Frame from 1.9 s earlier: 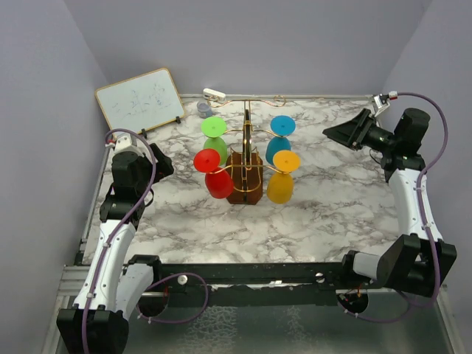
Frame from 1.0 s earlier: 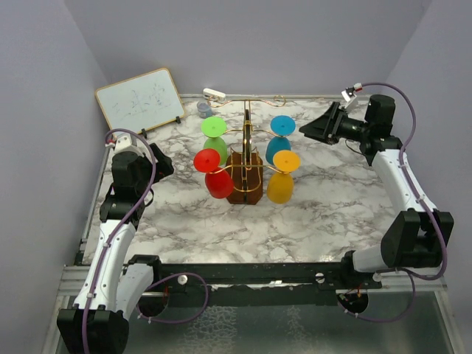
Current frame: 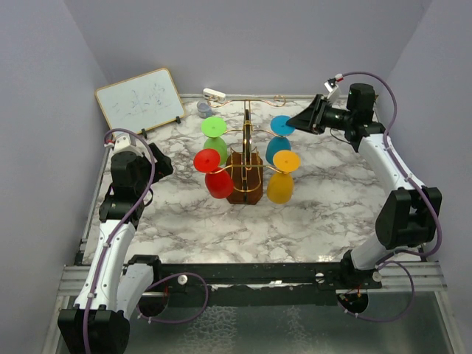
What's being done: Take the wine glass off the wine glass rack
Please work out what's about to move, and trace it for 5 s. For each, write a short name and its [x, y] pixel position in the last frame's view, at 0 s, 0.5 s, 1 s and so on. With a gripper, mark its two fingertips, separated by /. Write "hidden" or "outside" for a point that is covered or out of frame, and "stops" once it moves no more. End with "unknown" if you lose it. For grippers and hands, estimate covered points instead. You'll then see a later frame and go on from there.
blue wine glass: [280, 143] [286, 137] [289, 135] [289, 136] [291, 130] [295, 116] [299, 102] [254, 95] [221, 156] [213, 192] [210, 198]
robot's left gripper: [145, 168]/[168, 158] [145, 168]/[168, 158] [145, 168]/[168, 157] [146, 167]/[168, 157] [146, 167]/[169, 157] [147, 168]/[169, 158] [148, 167]/[169, 157] [155, 140]/[175, 133] [145, 112]/[168, 111] [170, 139]/[187, 141] [188, 169]/[201, 178]
robot's right gripper: [288, 123]/[290, 125] [289, 121]/[289, 121] [291, 117]/[291, 117] [292, 120]/[292, 120] [287, 124]/[287, 124] [280, 116]/[280, 116] [290, 92]/[290, 92] [247, 106]/[247, 106] [216, 197]/[216, 197] [218, 226]/[218, 226] [217, 229]/[217, 229]

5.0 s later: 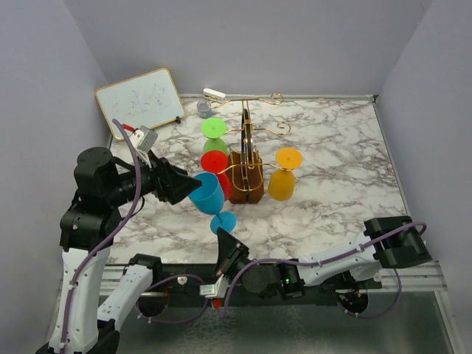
blue wine glass: [209, 198] [211, 204] [208, 203] [197, 183] [173, 133] [160, 127] [147, 145] [138, 157] stops
robot's left gripper: [189, 171]/[201, 180] [188, 179]/[200, 185] [196, 185]/[197, 186] [180, 165]/[180, 165] [147, 124]/[147, 124] [136, 122]/[136, 122] [115, 145]/[115, 145] [112, 154]/[126, 146] [104, 150]/[124, 137] [120, 145]/[139, 134] [131, 142]/[150, 133]
robot's right gripper: [217, 230]/[217, 229] [222, 231]/[222, 231] [222, 231]/[222, 230] [226, 233]/[221, 231] [227, 234]/[221, 231] [226, 234]/[221, 230] [230, 235]/[226, 230] [228, 234]/[225, 227] [206, 225]/[207, 214] [239, 78]/[259, 63] [225, 91]/[232, 87]

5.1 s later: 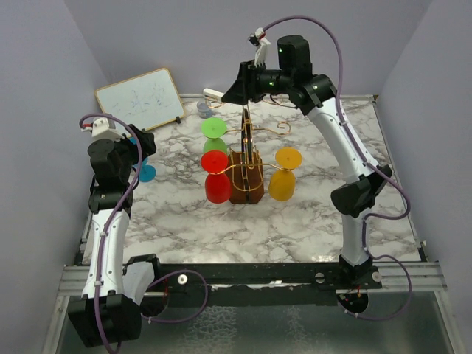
robot's left gripper: [133, 141]/[151, 133] [138, 140]/[156, 133] [141, 139]/[159, 133] [143, 140]/[160, 133] stops
robot's right gripper: [222, 100]/[229, 97] [222, 116]/[227, 114] [215, 123]/[220, 121] [217, 121]/[223, 119] [215, 122]/[221, 119] [214, 127]/[219, 124] [212, 128]/[216, 126] [213, 125]/[220, 122] [212, 130]/[219, 127] [210, 131]/[217, 128] [209, 132]/[215, 129]

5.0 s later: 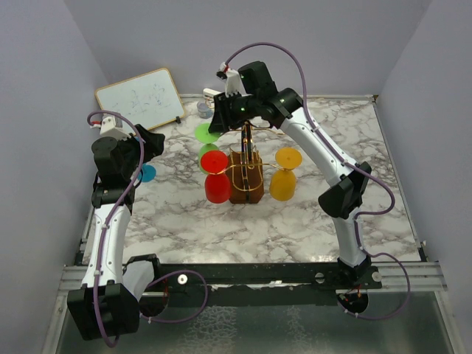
green wine glass: [209, 149] [212, 147] [217, 136] [222, 134] [225, 129] [221, 119] [207, 118] [191, 113] [199, 130] [216, 211] [226, 215]
robot's left gripper: [146, 141]/[163, 134] [146, 141]/[163, 134] [146, 141]/[163, 135] [146, 141]/[163, 135] [146, 141]/[163, 135] [146, 141]/[163, 135] [147, 141]/[163, 135] [147, 141]/[163, 135] [148, 140]/[165, 134] [161, 140]/[177, 141] [188, 178]/[199, 181]
robot's right gripper: [209, 132]/[215, 129] [206, 130]/[212, 128] [204, 133]/[207, 132] [207, 131]/[207, 131] [215, 122]/[215, 122] [211, 112]/[212, 112] [202, 113]/[202, 113] [190, 119]/[190, 118] [215, 190]/[215, 189] [228, 247]/[228, 247] [236, 242]/[236, 242]

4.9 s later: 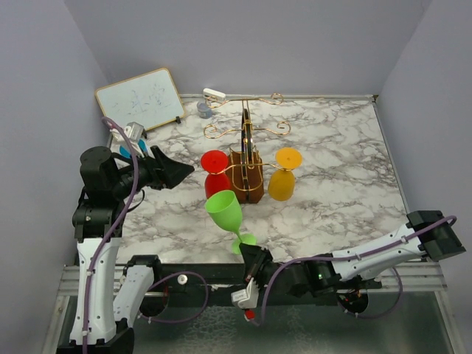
green wine glass: [227, 215] [219, 214] [216, 217] [207, 211] [203, 194] [184, 135] [172, 109] [160, 124] [166, 135] stops
robot's left gripper: [180, 165]/[193, 167] [196, 189]/[204, 194] [200, 196]/[206, 201] [195, 194]/[195, 194] [187, 179]/[187, 179] [155, 123]/[156, 123] [157, 99]/[158, 99] [144, 117]/[144, 117] [152, 128]/[152, 128] [147, 128]/[153, 127] [134, 125]/[142, 123]
robot's right gripper: [239, 245]/[239, 245] [229, 242]/[229, 241] [228, 240]/[227, 240] [230, 241]/[227, 239] [231, 240]/[228, 236] [236, 245]/[232, 239] [238, 248]/[234, 239] [240, 249]/[236, 240] [241, 249]/[237, 239] [240, 248]/[237, 238] [215, 216]/[219, 198]

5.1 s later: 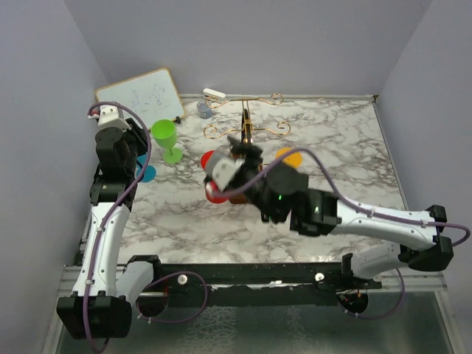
yellow wine glass: [284, 177] [284, 177] [284, 177] [284, 177] [284, 177] [283, 177] [287, 171] [290, 168] [291, 170] [289, 171] [283, 168]
robot's left gripper: [136, 132]/[144, 130] [144, 134]/[151, 132] [146, 134]/[154, 131] stops
robot's right gripper: [213, 156]/[226, 136] [314, 78]/[320, 78] [309, 139]/[312, 141] [305, 150]/[309, 152] [301, 154]/[304, 156] [294, 155]/[296, 157] [297, 153]/[297, 153] [298, 154]/[298, 154] [298, 156]/[298, 156] [296, 158]/[296, 158] [290, 151]/[290, 151]

